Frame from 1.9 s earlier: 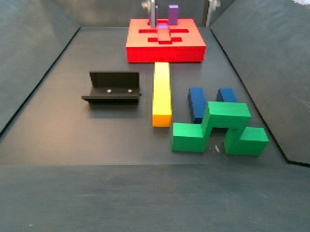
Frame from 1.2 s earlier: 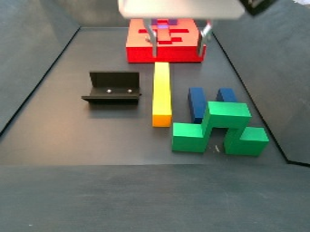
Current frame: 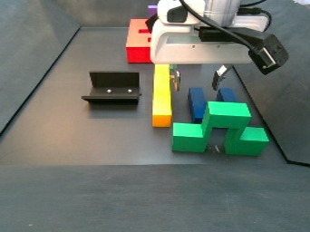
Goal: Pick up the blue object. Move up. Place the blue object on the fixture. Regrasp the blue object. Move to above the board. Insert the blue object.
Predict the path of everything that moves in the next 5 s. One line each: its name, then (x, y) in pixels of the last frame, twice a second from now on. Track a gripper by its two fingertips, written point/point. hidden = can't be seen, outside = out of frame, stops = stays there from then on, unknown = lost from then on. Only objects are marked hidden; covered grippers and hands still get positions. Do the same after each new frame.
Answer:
blue U-shaped block: (216, 108) (216, 108) (217, 108) (218, 108) (218, 108) (220, 108) (222, 107) (224, 106) (225, 105) (224, 102) (226, 92)
gripper: (176, 88)/(211, 88) (178, 91)/(213, 90) (183, 94)/(217, 92) (184, 94)/(219, 94) (184, 93)/(219, 95) (185, 97)/(219, 98) (186, 97)/(220, 98) (196, 97)/(211, 98) (194, 96)/(209, 97) (193, 95)/(209, 95) (190, 89)/(205, 90)

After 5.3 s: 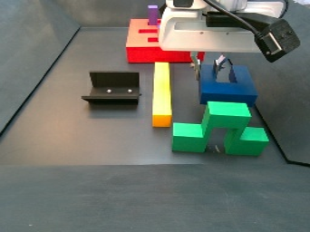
blue U-shaped block: (227, 86) (219, 81) (196, 64) (175, 62) (162, 60) (151, 55) (142, 49) (131, 49) (120, 57) (115, 67) (114, 71)
gripper: (195, 77)/(212, 78) (189, 72)/(205, 73) (170, 50)/(187, 53) (154, 47)/(170, 50) (140, 49)/(155, 51) (129, 46)/(145, 47) (118, 38)/(134, 38) (108, 38)/(124, 40) (100, 44)/(115, 45) (94, 52)/(109, 53) (94, 51)/(110, 54)

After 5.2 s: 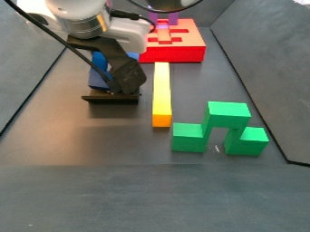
gripper: (92, 53)/(108, 56) (91, 59)/(106, 62) (82, 58)/(115, 64) (81, 58)/(115, 64) (78, 56)/(112, 62) (70, 51)/(106, 57) (64, 48)/(101, 52) (65, 48)/(102, 49) (70, 48)/(107, 49) (75, 56)/(112, 57) (77, 60)/(112, 61)

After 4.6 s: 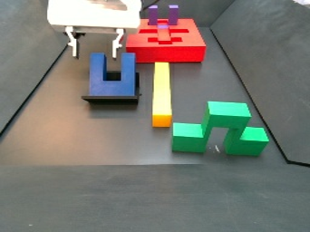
blue U-shaped block: (113, 75) (113, 75) (113, 75) (112, 74) (110, 75) (107, 72) (104, 69) (93, 14) hidden hidden hidden
gripper: (77, 57)/(112, 59) (78, 62)/(113, 63) (80, 69)/(115, 70) (89, 70)/(105, 70) (88, 70)/(104, 70) (87, 70)/(103, 70) (80, 61)/(96, 62) outside outside outside outside

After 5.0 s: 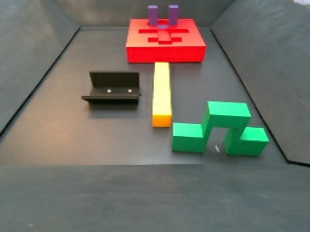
blue U-shaped block: hidden hidden hidden (154, 0) (159, 7) (166, 16) (167, 19) (166, 21) (165, 20) (165, 21) (166, 23)
gripper: outside outside outside outside outside (144, 8)/(157, 10) (146, 10)/(159, 12) (145, 13)/(158, 14) stops

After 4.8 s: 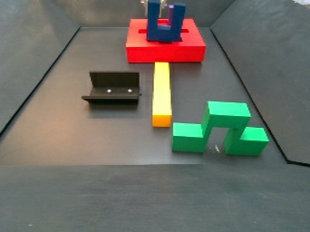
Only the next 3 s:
blue U-shaped block: (166, 23) (167, 23) (167, 23) (168, 24) (168, 26) (167, 31) (166, 36)
gripper: (145, 13)/(158, 15) (146, 15)/(159, 17) (147, 14)/(160, 16) (148, 15)/(161, 17) (148, 16)/(161, 17) (148, 27)/(160, 28) (147, 30)/(159, 31)

